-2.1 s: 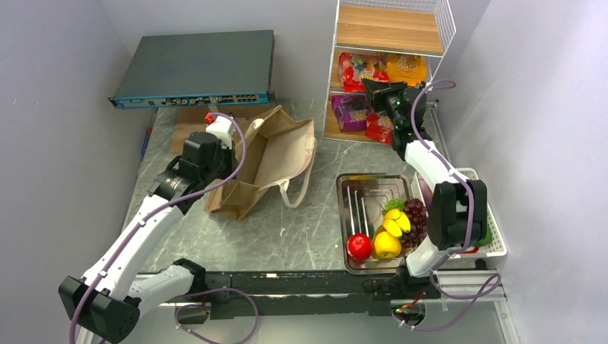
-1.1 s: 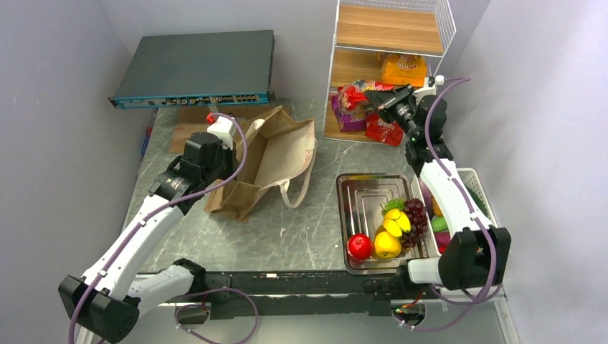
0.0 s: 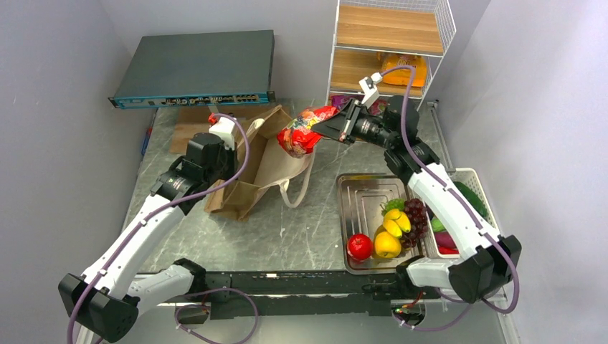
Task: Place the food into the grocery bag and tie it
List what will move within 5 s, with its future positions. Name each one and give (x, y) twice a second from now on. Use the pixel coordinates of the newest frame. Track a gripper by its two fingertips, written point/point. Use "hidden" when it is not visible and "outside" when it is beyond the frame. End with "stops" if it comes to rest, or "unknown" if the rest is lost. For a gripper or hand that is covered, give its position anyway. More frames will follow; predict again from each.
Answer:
red snack packet: (305, 131) (280, 146) (269, 157) (257, 168) (250, 175) (242, 180) stops
robot's right gripper: (312, 127)/(312, 127) (287, 141)/(287, 141) (270, 153)/(270, 153) (256, 170)/(256, 170) (246, 180)/(246, 180) (239, 186)/(244, 189) (240, 181)/(255, 182) (270, 158)/(295, 152) (319, 143)/(349, 140) (346, 128)/(379, 130) (361, 93)/(394, 98)

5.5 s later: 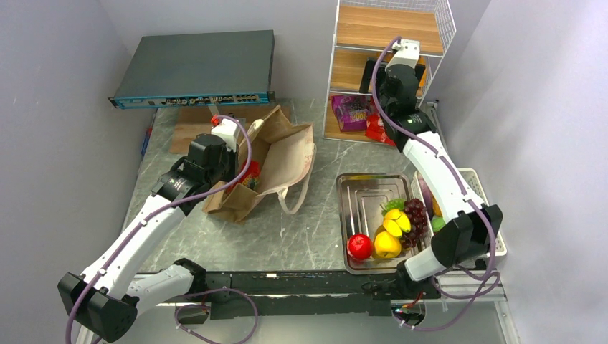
orange snack packet: (404, 69) (404, 69) (404, 69) (404, 69) (404, 69) (404, 69) (397, 70) (388, 74) (386, 75) (385, 75) (382, 79)
robot's right gripper: (370, 75)/(401, 80) (376, 77)/(406, 82) (377, 78)/(405, 85) (387, 74)/(408, 81) (384, 73)/(410, 82) (389, 76)/(395, 78) (395, 85)/(395, 86) (378, 95)/(396, 101) (373, 92)/(397, 99) (387, 91)/(388, 91) (388, 96)/(389, 96)

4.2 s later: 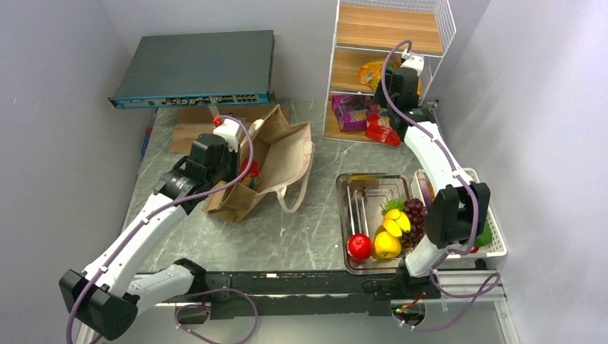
red snack packet: (244, 178) (244, 178) (244, 178) (244, 177) (245, 175) (245, 175) (245, 175) (253, 181) (258, 188) (262, 192) (266, 194)
orange snack packet: (386, 75) (385, 74) (379, 84) (371, 94) (353, 108) (329, 124) (307, 138) (293, 157) (292, 173) (290, 170) (286, 163)
brown grocery bag: (260, 164) (260, 164) (260, 164) (259, 163) (259, 163) (259, 164) (259, 164) (263, 170) (266, 173) stops
robot's left gripper: (239, 165)/(239, 165) (239, 165)/(239, 165) (240, 165)/(240, 165) (239, 165)/(239, 165) (240, 165)/(240, 165) (240, 166)/(240, 166) (240, 166)/(240, 166) (250, 170)/(250, 170) (251, 172)/(251, 172) stops
robot's right gripper: (380, 92)/(394, 96) (388, 91)/(388, 91) (387, 101)/(388, 102) (377, 108)/(377, 108) (350, 120)/(351, 120) (336, 133)/(337, 132) (318, 146)/(318, 146) (303, 165)/(304, 165) (299, 182)/(299, 182) (296, 179)/(296, 179) (290, 165)/(291, 164)

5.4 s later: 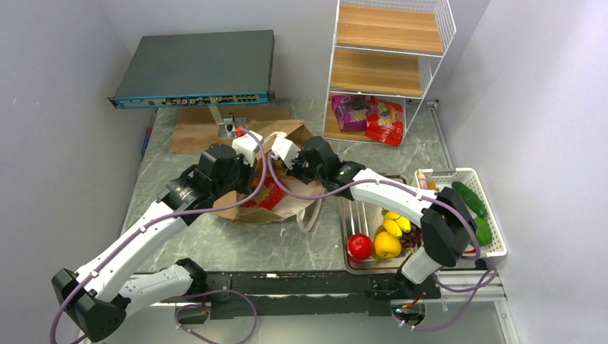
red snack packet: (265, 193) (265, 193) (265, 192) (265, 191) (265, 191) (265, 191) (261, 192) (274, 195) (276, 200) (277, 206) (277, 205)
orange snack packet: (282, 163) (280, 161) (280, 161) (280, 161) (280, 162) (280, 162) (279, 159) (282, 173) (280, 177) stops
brown grocery bag: (269, 174) (270, 174) (269, 175) (269, 175) (269, 175) (269, 175) (267, 176) (269, 184) stops
robot's left gripper: (256, 174)/(256, 174) (256, 175)/(256, 175) (256, 174)/(256, 174) (255, 174)/(255, 174) (256, 174)/(256, 174) (256, 174)/(256, 174) (255, 175)/(255, 175) (234, 162)/(234, 162) (227, 182)/(227, 182) (244, 176)/(244, 176) (248, 173)/(248, 173)
robot's right gripper: (291, 168)/(292, 167) (279, 167)/(279, 166) (279, 161)/(292, 141) (307, 159)/(334, 149) (317, 176)/(336, 183) (309, 191)/(320, 200) (303, 186)/(304, 186) (300, 169)/(300, 169) (302, 181)/(302, 181) (316, 189)/(324, 187) (347, 194)/(366, 193)

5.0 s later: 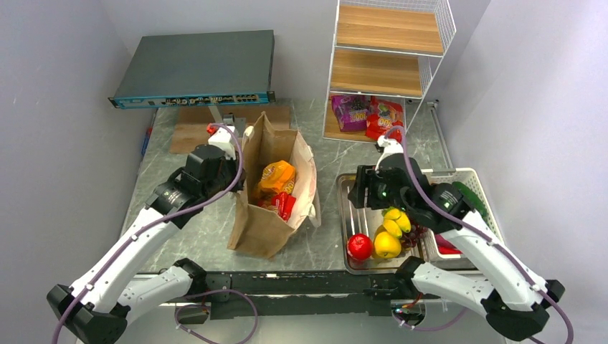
red apple: (359, 247) (359, 247) (359, 247) (359, 247) (359, 247) (357, 247) (355, 245) (345, 212) (321, 174) (290, 169) (275, 180)
robot's right gripper: (349, 195)/(368, 194) (351, 220)/(375, 221) (349, 239)/(376, 240) (347, 246)/(374, 246) (346, 249)/(373, 249) (345, 247)/(373, 248) (345, 245)/(368, 246) (333, 220)/(356, 221) (307, 164)/(331, 163) (269, 176)/(289, 171) (254, 191)/(275, 183)

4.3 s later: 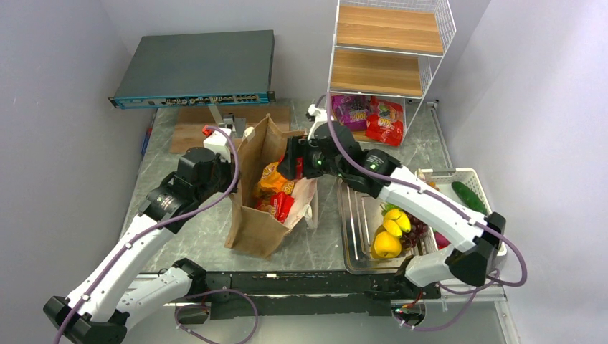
red apple: (295, 165) (279, 177) (264, 188) (252, 198) stops
yellow banana bunch: (394, 224) (394, 224) (394, 224) (394, 224) (394, 224) (394, 224) (394, 224) (394, 224) (391, 222) (383, 197) (372, 185)
dark red grape bunch: (414, 222) (414, 222) (414, 222) (414, 222) (414, 222) (414, 222) (414, 222) hidden hidden hidden (406, 188)
robot's right gripper: (279, 168)/(301, 164) (256, 190)/(276, 183) (253, 189)/(276, 180) (284, 179)/(312, 170) (317, 197)/(346, 191) (338, 208)/(369, 207) (392, 209)/(420, 224) (393, 213)/(414, 226) (394, 219)/(396, 220) (384, 191)/(387, 192) (371, 176)/(375, 177)

